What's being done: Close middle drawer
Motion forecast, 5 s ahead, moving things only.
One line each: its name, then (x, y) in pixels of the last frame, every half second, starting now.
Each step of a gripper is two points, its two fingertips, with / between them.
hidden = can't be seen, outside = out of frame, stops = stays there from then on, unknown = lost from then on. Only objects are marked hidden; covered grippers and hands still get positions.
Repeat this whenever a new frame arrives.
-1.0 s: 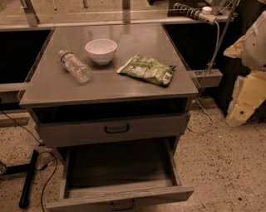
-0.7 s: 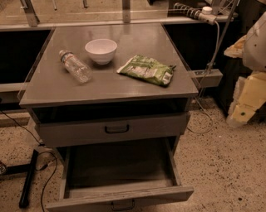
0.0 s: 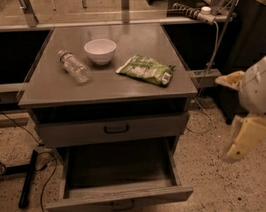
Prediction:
robot gripper: (217, 81)/(228, 160) (203, 126)/(209, 171) (190, 171)/(191, 183) (190, 172)/(192, 177) (190, 173)/(191, 178) (181, 185)/(183, 190) (172, 197)/(174, 202) (170, 199)/(171, 203) (168, 200)/(170, 205) (164, 200)/(166, 205) (162, 199)/(164, 204)

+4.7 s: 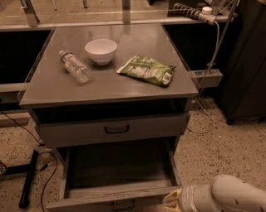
gray wooden drawer with black handle: (119, 176) (119, 175) (119, 174) (119, 174) (119, 174) (119, 168) (118, 154) (117, 149) (117, 143) (116, 139) (116, 139)
robot gripper: (163, 200)/(165, 205) (161, 199)/(163, 203) (160, 198)/(161, 202) (158, 197)/(160, 202) (158, 197)/(160, 202) (160, 190)/(161, 210) (163, 177)/(161, 210) (159, 171)/(158, 190) (154, 165)/(155, 169) (154, 159)/(154, 163) (158, 161)/(157, 173)

